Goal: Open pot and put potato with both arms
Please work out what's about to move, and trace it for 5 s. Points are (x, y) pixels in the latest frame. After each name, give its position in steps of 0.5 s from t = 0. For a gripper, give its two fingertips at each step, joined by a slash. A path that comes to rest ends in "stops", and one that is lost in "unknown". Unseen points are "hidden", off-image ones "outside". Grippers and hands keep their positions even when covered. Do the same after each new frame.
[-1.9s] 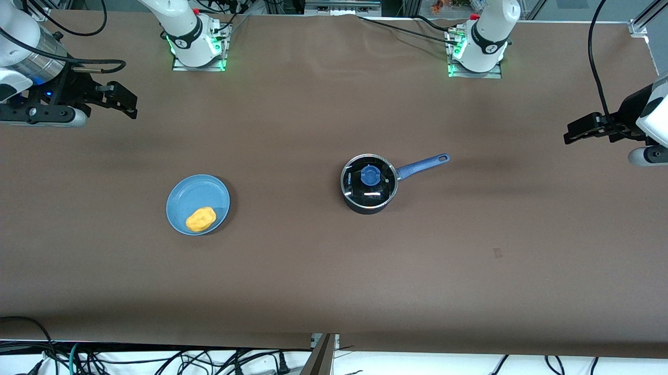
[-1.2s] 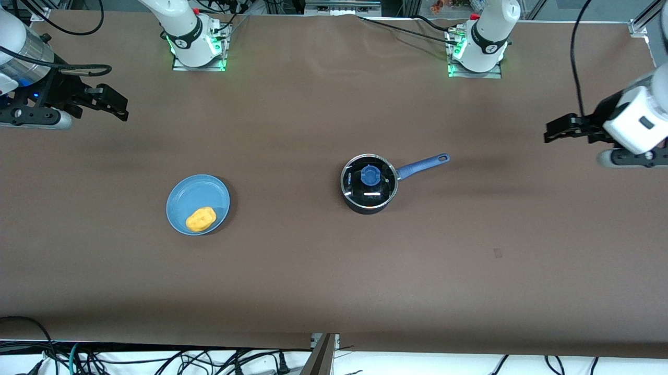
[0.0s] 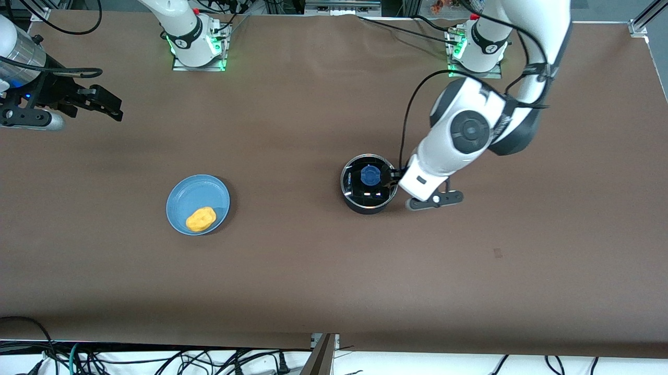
glass lid with blue knob: (368, 181) (368, 181) (368, 181) (368, 181) (368, 181) (388, 189) (421, 204) (455, 218) (490, 219) (527, 216) (527, 216)
robot's left gripper: (389, 184)/(420, 179) (364, 176)/(394, 173) (355, 171)/(385, 168) (354, 172)/(382, 169) (359, 173)/(378, 171) (359, 173)/(377, 171) (360, 175)/(379, 172) (435, 207)/(455, 206) (507, 208)/(527, 209) (524, 206)/(543, 207) (523, 207)/(542, 208)
robot's right gripper: (77, 114)/(119, 117) (81, 114)/(122, 117) (81, 118)/(122, 121) (83, 130)/(123, 133) (83, 132)/(123, 135) (82, 133)/(122, 136) (82, 135)/(122, 138) (82, 136)/(123, 138) (82, 136)/(122, 139) (91, 145)/(130, 148) (125, 180)/(158, 182)

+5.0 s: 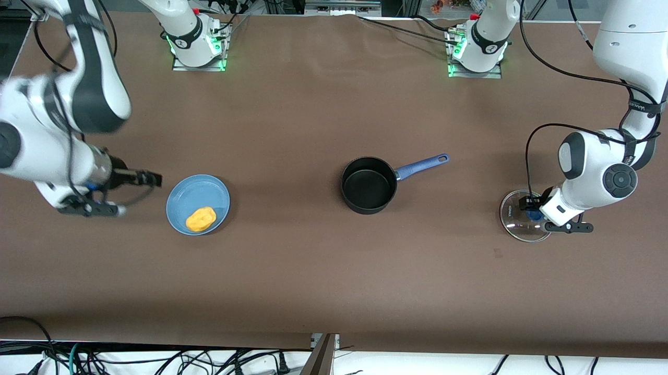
yellow potato: (200, 219) (200, 219) (200, 219) (200, 219) (209, 216) (275, 199) (360, 174) (373, 186) (371, 190) (360, 186) (357, 183)
robot's left gripper: (523, 207)/(542, 208) (540, 206)/(572, 207) (568, 163)/(610, 165) (561, 139)/(599, 140) (560, 145)/(598, 145) stops
robot's right gripper: (126, 181)/(159, 184) (182, 213)/(206, 224) (189, 213)/(212, 225) (191, 212)/(211, 223) (201, 211)/(215, 220) (266, 195)/(278, 209) (360, 166)/(369, 181) (363, 163)/(376, 182) (337, 177)/(357, 195) (233, 162)/(267, 169) (91, 117)/(131, 115)

